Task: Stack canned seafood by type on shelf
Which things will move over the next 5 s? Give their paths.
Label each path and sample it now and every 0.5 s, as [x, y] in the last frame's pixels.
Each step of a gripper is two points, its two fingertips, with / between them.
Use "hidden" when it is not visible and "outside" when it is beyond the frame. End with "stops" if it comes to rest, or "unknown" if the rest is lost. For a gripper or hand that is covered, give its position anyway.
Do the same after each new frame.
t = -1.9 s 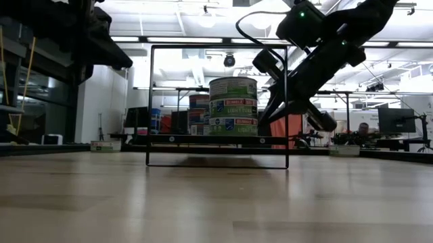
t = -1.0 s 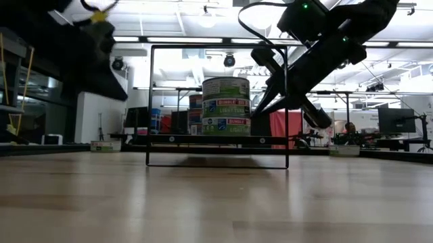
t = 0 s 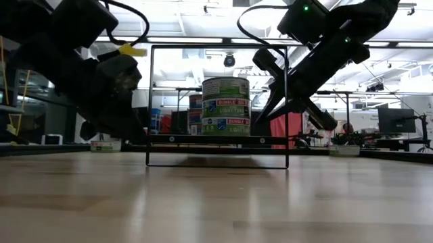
green tuna can: [106, 146] [106, 146] [106, 146] [106, 146] [106, 146] [107, 147] [106, 148] [77, 153] [38, 166] [128, 171] [161, 171]
robot's left gripper: [146, 138]/[146, 138] [155, 128]/[155, 128] [148, 127]/[148, 127] [132, 99]/[132, 99] [111, 125]/[111, 125] [104, 136]/[104, 136] [105, 143]/[105, 143] [68, 144]/[68, 144] outside [134, 134]/[134, 134] outside
robot's right gripper: [257, 125]/[257, 125] [250, 135]/[250, 135] [251, 125]/[251, 125] [286, 92]/[286, 92] [295, 82]/[295, 82] [310, 49]/[310, 49] [340, 28]/[340, 28] [416, 18]/[416, 18] outside outside outside

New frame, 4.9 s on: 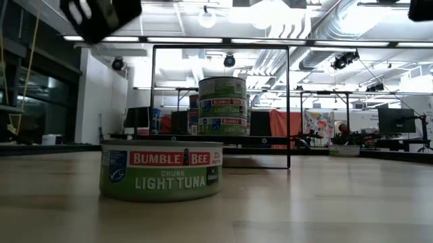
green tuna can: [161, 171] [161, 171] [161, 171] [161, 171] [161, 171] [161, 171] [161, 169] [161, 163] [161, 156] [160, 149] [154, 143]
robot's left gripper: outside outside outside outside outside [95, 45]/[95, 45] [124, 130]/[124, 130] [136, 137]/[136, 137] [149, 143]/[149, 143] [135, 144]/[135, 144] [119, 189]/[119, 189]
robot's right gripper: outside outside outside outside outside outside [348, 127]/[348, 127] [254, 151]/[254, 151] [236, 165]/[236, 165] [211, 118]/[211, 118] [203, 79]/[203, 79]

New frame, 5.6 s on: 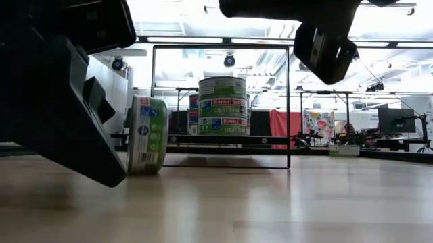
green tuna can: [147, 135] [147, 136] [149, 135] [150, 134] [148, 135] [148, 135] [149, 136] [150, 136] [166, 136] stops
robot's left gripper: [111, 168]/[111, 168] [110, 156]/[110, 156] [133, 108]/[133, 108] [128, 108]/[128, 108] [88, 65]/[88, 65] [139, 104]/[139, 104] [192, 87]/[192, 87] [66, 47]/[66, 47] [153, 103]/[153, 103] [195, 88]/[195, 88] outside
robot's right gripper: [217, 11]/[217, 11] outside outside outside outside outside outside outside outside outside outside

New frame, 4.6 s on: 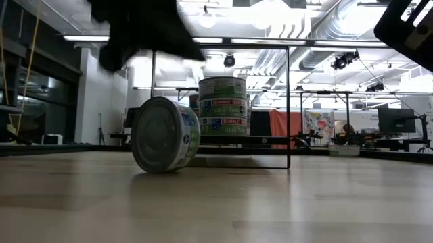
green tuna can: [166, 135] [165, 135] [164, 135] [166, 135] [167, 135] [162, 135] [152, 134] [189, 127] [380, 97] [384, 74] [283, 68]
robot's left gripper: [202, 67]/[202, 67] outside [35, 66]/[35, 66] [35, 54]/[35, 54] [30, 63]/[30, 63] [28, 63]/[28, 63] [13, 61]/[13, 61] outside [1, 60]/[1, 60] [9, 62]/[8, 62] [25, 64]/[25, 63]
robot's right gripper: outside outside [195, 20]/[201, 29] [163, 64]/[185, 77] [155, 91]/[177, 97] [162, 97]/[183, 101] [158, 121]/[179, 124] [147, 126]/[163, 129] [422, 67]/[411, 78] [395, 63]/[409, 69] [289, 60]/[298, 71]

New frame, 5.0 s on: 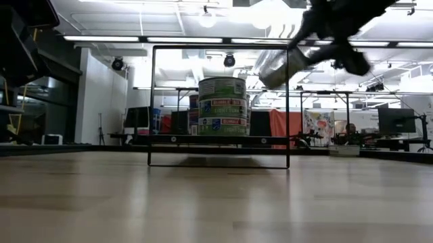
green tuna can: [283, 68] [263, 48] [239, 38] [223, 47] [221, 56] [222, 61] [224, 65] [222, 67] [220, 68] stops
robot's left gripper: [25, 64]/[25, 63] [27, 63]/[26, 63] [27, 63]/[27, 63] [27, 64]/[26, 63] [26, 64]/[26, 64] [26, 64]/[26, 64] [26, 64]/[26, 64] [26, 64]/[26, 64] [26, 64]/[26, 64] outside outside
robot's right gripper: [289, 60]/[298, 71] [261, 30]/[267, 42] [243, 20]/[248, 34] [223, 44]/[229, 56] [223, 45]/[228, 57] [222, 43]/[231, 65] [227, 56]/[238, 76] [230, 55]/[243, 74] [229, 55]/[242, 74] [236, 19]/[245, 40] [316, 39]/[316, 39]

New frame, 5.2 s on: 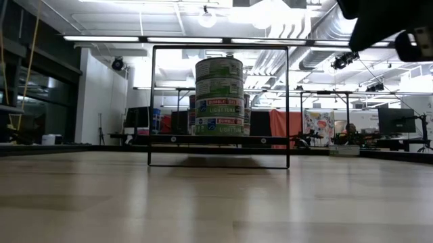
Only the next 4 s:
blue albacore tuna can: hidden hidden hidden hidden [90, 170] [173, 171] [173, 171] [182, 171] [170, 149]
robot's left gripper: outside outside outside outside [123, 149]/[123, 149] [188, 14]/[188, 14] [99, 92]/[99, 92] [119, 138]/[119, 138] [130, 142]/[130, 142]
robot's right gripper: [349, 47]/[349, 47] [396, 51]/[396, 51] outside outside outside [421, 147]/[421, 147] [275, 169]/[275, 169] [249, 168]/[249, 168] [222, 140]/[222, 140]

